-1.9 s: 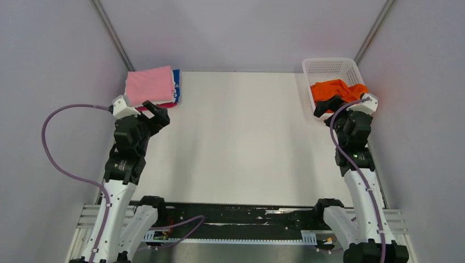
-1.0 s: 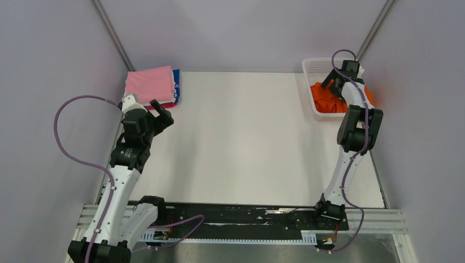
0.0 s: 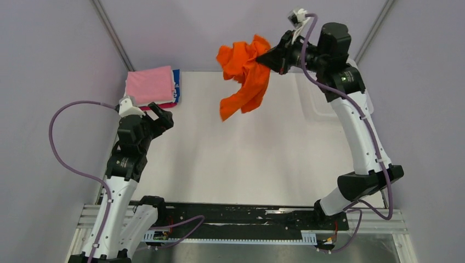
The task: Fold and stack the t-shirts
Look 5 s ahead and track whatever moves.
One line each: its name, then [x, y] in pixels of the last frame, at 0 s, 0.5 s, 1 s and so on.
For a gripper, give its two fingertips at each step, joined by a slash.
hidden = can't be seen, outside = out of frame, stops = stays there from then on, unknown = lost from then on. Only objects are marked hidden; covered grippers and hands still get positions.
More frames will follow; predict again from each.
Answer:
orange t-shirt: [244, 75] [249, 121] [251, 140] [251, 140] [251, 140] [253, 134] [242, 120] [244, 110] [232, 137] [242, 154] [243, 155]
robot's left gripper: [151, 123]/[169, 112] [159, 129]/[176, 118] [195, 134]/[212, 128] [209, 136]/[222, 132] [219, 134]/[219, 134] [205, 118]/[205, 118] [170, 89]/[170, 89] [124, 78]/[124, 78] [119, 71]/[119, 71] [155, 119]/[175, 113] [178, 115]/[198, 110]
robot's right gripper: [260, 57]/[261, 57] [273, 118]/[294, 116] [267, 147]/[287, 149] [252, 174]/[270, 170] [262, 170]/[267, 169] [285, 138]/[285, 138] [313, 98]/[314, 98] [361, 92]/[361, 92] [364, 78]/[365, 78] [293, 105]/[313, 106] [280, 119]/[300, 124]

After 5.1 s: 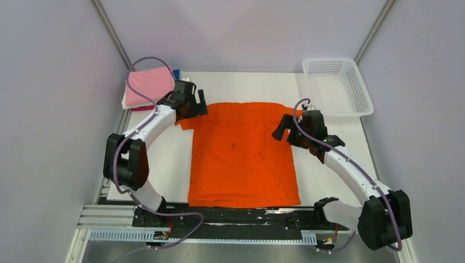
orange t-shirt: [243, 155] [244, 153] [249, 146] [255, 138] [256, 137] [256, 137] [257, 137] [257, 137] [257, 137] [256, 137] [255, 118]
robot's left gripper: [187, 116]/[205, 112] [198, 132]/[214, 128] [218, 163]/[235, 163] [197, 144]/[217, 142] [175, 170]/[192, 163] [182, 168]/[194, 163] [192, 165]/[193, 165] [193, 168]/[193, 168] [193, 172]/[193, 172] [194, 171]/[194, 171] [196, 128]/[196, 128]
robot's right gripper: [273, 134]/[291, 140] [267, 148]/[285, 157] [259, 99]/[276, 106] [272, 101]/[291, 106] [289, 129]/[309, 138] [291, 133]/[311, 142] [293, 135]/[313, 145] [302, 163]/[318, 177] [302, 178]/[310, 187] [303, 176]/[304, 177] [317, 128]/[317, 128]

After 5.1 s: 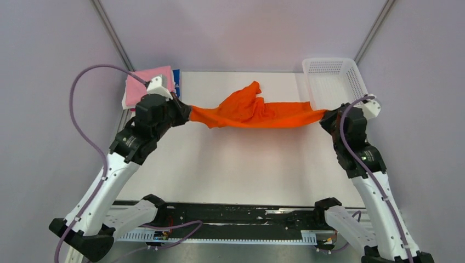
orange t-shirt: [254, 111] [250, 117] [237, 149] [246, 165] [242, 164] [240, 140] [237, 115] [235, 139] [233, 152] [240, 145] [241, 141]
robot's left gripper: [191, 107]/[191, 107] [145, 68]/[145, 68] [107, 73]/[107, 73] [175, 89]/[175, 89] [191, 104]/[191, 104] [183, 92]/[183, 92] [127, 71]/[127, 71] [88, 93]/[88, 93] [139, 74]/[139, 74] [182, 93]/[182, 93] [194, 84]/[196, 84]
robot's right gripper: [327, 113]/[328, 113] [371, 97]/[371, 97] [388, 114]/[388, 114] [324, 117]/[325, 117] [311, 123]/[312, 124] [321, 104]/[322, 104] [365, 93]/[366, 93] [368, 112]/[369, 112] [338, 96]/[339, 97] [314, 107]/[314, 108] [308, 93]/[310, 94]

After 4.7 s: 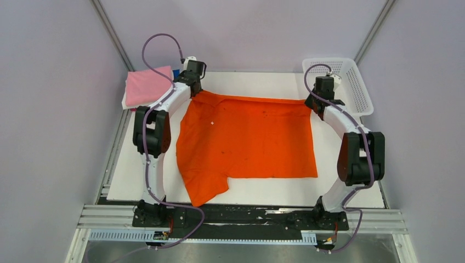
orange t-shirt: [241, 141] [241, 140] [241, 140] [241, 140] [241, 145] [240, 151] stops
robot's left gripper: [191, 90]/[191, 90] [191, 80]/[207, 76] [191, 101]/[208, 95] [181, 152]/[199, 144] [179, 165]/[197, 156] [172, 185]/[190, 173] [186, 136]/[204, 126] [207, 111]/[221, 102] [208, 112]/[222, 103] [206, 114]/[220, 105] [213, 106]/[226, 96]
robot's right gripper: [311, 102]/[311, 102] [304, 88]/[312, 93] [285, 93]/[303, 100] [279, 139]/[297, 147] [280, 147]/[297, 156] [281, 161]/[298, 172] [277, 138]/[294, 149] [272, 139]/[289, 148] stops

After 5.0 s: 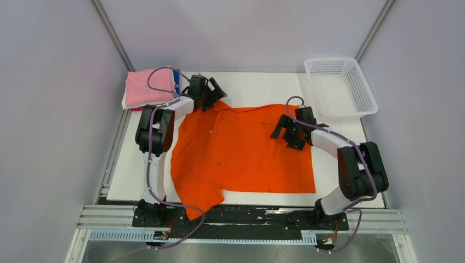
orange t-shirt: [238, 153] [237, 149] [237, 147] [236, 147] [236, 146] [236, 144] [236, 144] [236, 144] [236, 143] [238, 141] [242, 139]
robot's left gripper: [214, 105]/[226, 95] [226, 84]/[236, 74] [231, 86]/[243, 78] [210, 94]/[225, 86] [211, 103]/[224, 94] [213, 100]/[226, 91] [211, 94]/[225, 85] [216, 97]/[229, 88] [220, 93]/[233, 84] [231, 79]/[243, 71] [229, 77]/[244, 75]

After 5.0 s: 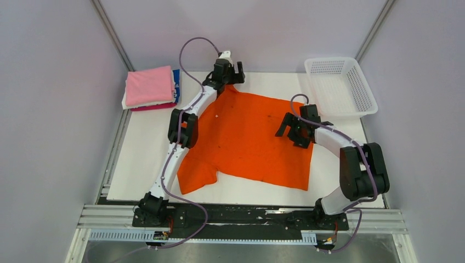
orange t-shirt: [243, 139] [242, 139] [241, 138] [236, 149] [233, 157] [234, 160] [234, 161] [235, 160] [236, 158] [236, 156] [234, 154]
robot's left gripper: [229, 77]/[245, 76] [226, 79]/[241, 82] [210, 93]/[226, 93] [199, 129]/[216, 126] [182, 164]/[200, 158] [202, 114]/[219, 108] [214, 111]/[229, 105] [225, 106]/[238, 99] [236, 94]/[248, 86] [215, 99]/[232, 95] [204, 121]/[221, 117]
robot's right gripper: [277, 135]/[294, 143] [280, 133]/[298, 142] [274, 138]/[292, 145] [271, 151]/[289, 159] [273, 173]/[291, 183] [266, 145]/[285, 152] [268, 148]/[286, 154] [268, 146]/[286, 153] [268, 145]/[286, 152] [274, 138]/[293, 146] [278, 133]/[297, 141]

